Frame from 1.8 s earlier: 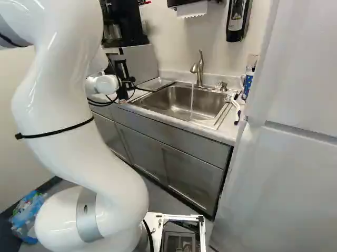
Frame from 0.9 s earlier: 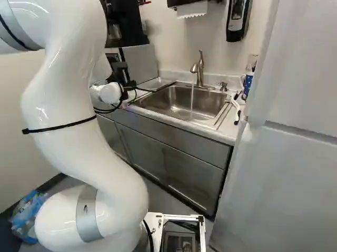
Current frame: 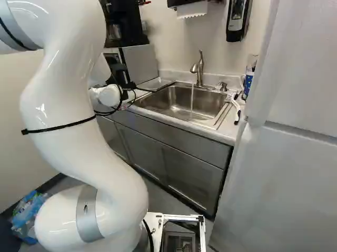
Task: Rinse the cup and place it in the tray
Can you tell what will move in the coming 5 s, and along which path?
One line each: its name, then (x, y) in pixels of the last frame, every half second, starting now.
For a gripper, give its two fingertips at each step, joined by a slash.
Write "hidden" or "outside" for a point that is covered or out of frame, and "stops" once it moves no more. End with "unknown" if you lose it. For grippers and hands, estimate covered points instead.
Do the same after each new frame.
black cup: (122, 89) (123, 89) (124, 87) (131, 82) (137, 78) (145, 77) (152, 77) (161, 81) (169, 84) (176, 87) (184, 90)
black robot gripper: (115, 83)/(134, 85) (116, 84)/(132, 86) (119, 83)/(131, 85) (125, 76)/(137, 78) (132, 72)/(144, 73) (139, 71)/(151, 72) (147, 71)/(159, 72) (156, 75)/(168, 77) (163, 78)/(176, 80) (171, 81)/(184, 83) (179, 84)/(192, 86)

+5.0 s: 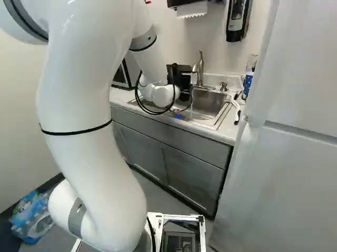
black cup: (184, 90) (188, 89) (191, 89) stops
black robot gripper: (179, 84)/(192, 86) (183, 84)/(196, 86) stops

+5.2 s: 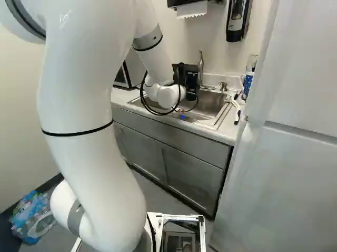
black cup: (191, 89) (191, 89) (191, 89) (190, 89) (185, 90) (178, 88) (172, 84) (166, 80) (161, 77) (158, 75) (158, 75)
black robot gripper: (185, 84)/(199, 86) (185, 84)/(199, 86) (185, 84)/(199, 86) (184, 84)/(197, 86) (180, 84)/(193, 86) (173, 82)/(186, 84) (167, 78)/(180, 80) (161, 74)/(174, 76) (156, 71)/(168, 72) (153, 69)/(165, 71) (154, 68)/(165, 73)

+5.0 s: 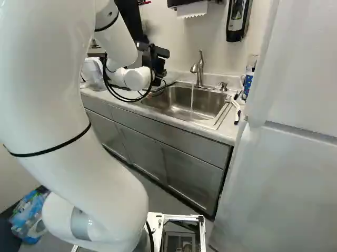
black robot gripper: (154, 68)/(165, 73) (155, 67)/(165, 75) (157, 67)/(164, 77) (160, 67)/(163, 78) (162, 67)/(163, 79) (164, 67)/(162, 80) (167, 69)/(161, 80) (169, 70)/(160, 80) (168, 70)/(161, 80) (166, 68)/(162, 79) (163, 67)/(162, 79)

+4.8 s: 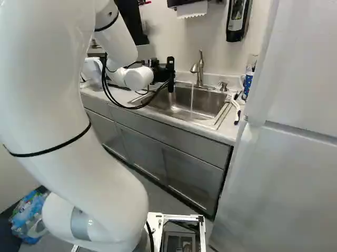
black cup: (162, 73) (161, 73) (160, 74) (159, 74) (158, 75) (158, 75) (158, 76) (156, 75) (154, 75) stops
black robot gripper: (164, 67)/(162, 79) (162, 67)/(163, 79) (160, 67)/(163, 78) (157, 67)/(164, 77) (155, 67)/(165, 75) (154, 68)/(165, 73) (153, 69)/(165, 71) (151, 69)/(163, 70) (149, 68)/(161, 69) stops

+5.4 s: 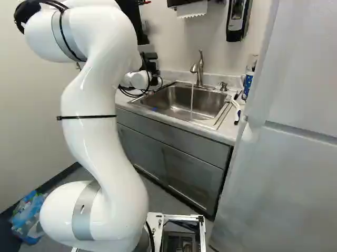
black robot gripper: (147, 71)/(159, 72) (147, 74)/(159, 75) (146, 74)/(160, 75) (145, 73)/(162, 75) (144, 72)/(163, 74) (144, 68)/(163, 70) (144, 65)/(163, 67) (146, 62)/(166, 64) (151, 58)/(170, 60) (157, 54)/(177, 55) (164, 49)/(184, 50)

